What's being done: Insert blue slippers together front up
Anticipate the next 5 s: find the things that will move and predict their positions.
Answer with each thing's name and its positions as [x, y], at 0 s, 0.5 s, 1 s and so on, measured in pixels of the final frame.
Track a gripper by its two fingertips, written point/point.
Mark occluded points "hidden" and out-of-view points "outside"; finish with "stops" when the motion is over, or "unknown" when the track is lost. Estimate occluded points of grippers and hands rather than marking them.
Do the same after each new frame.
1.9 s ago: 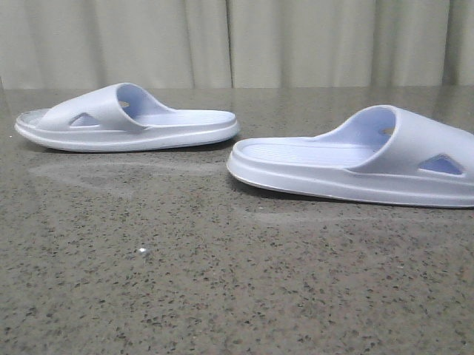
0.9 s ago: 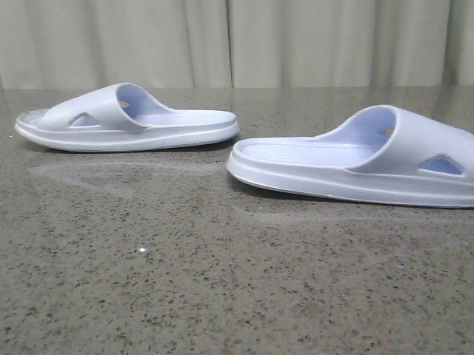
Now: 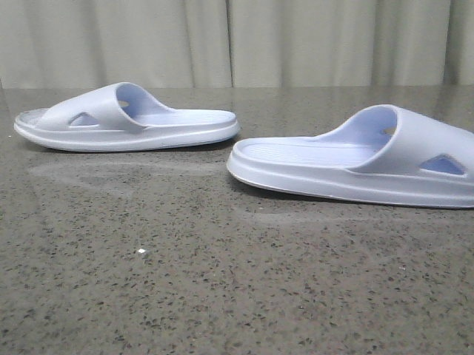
left gripper: outside outside outside outside outside outside outside [16, 74]/[0, 113] [20, 79]/[0, 117] [30, 91]/[7, 126] [44, 104]/[21, 134]

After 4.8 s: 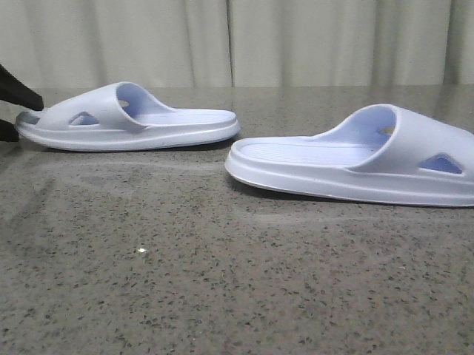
light blue slipper: [126, 124] [127, 124] [141, 128] [98, 115] [86, 100] [108, 60] [133, 36] [137, 35] [144, 37] [144, 48] [138, 64]
light blue slipper: [376, 163] [376, 163] [376, 163] [363, 145] [333, 48] [327, 20] [326, 13] [318, 17] [300, 19] [273, 35] [243, 61]
left gripper: [41, 105]/[17, 136] [50, 104]/[28, 132] [54, 109]/[41, 124] [3, 67]/[0, 83] outside outside [12, 1]/[1, 15] [15, 0]/[3, 12] [22, 0]/[10, 13] [31, 0]/[19, 11] [40, 0]/[26, 7]
right gripper: outside outside outside outside [463, 22]/[473, 47] [460, 2]/[471, 23] [454, 11]/[465, 27] [443, 19]/[454, 37] [424, 24]/[438, 43] [385, 44]/[400, 63] [337, 74]/[351, 91]

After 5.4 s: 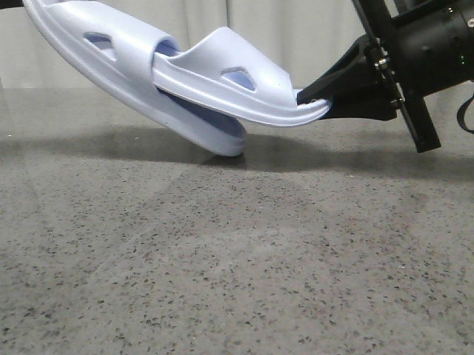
light blue slipper: [133, 77] [130, 89] [152, 52] [153, 106] [159, 137] stops
light blue slipper: [219, 81] [231, 103] [252, 50] [240, 96] [234, 101] stops
left gripper: [46, 0]/[33, 3] [33, 0]/[19, 13] [46, 0]/[32, 0] [67, 48]/[49, 61] [85, 87]/[47, 133] [6, 3]/[0, 46] outside outside outside outside outside
right gripper: [298, 98]/[311, 114] [364, 38]/[372, 67] [395, 25]/[402, 55] [395, 25]/[402, 55] [396, 25]/[402, 55] [436, 20]/[443, 48] outside outside outside outside outside

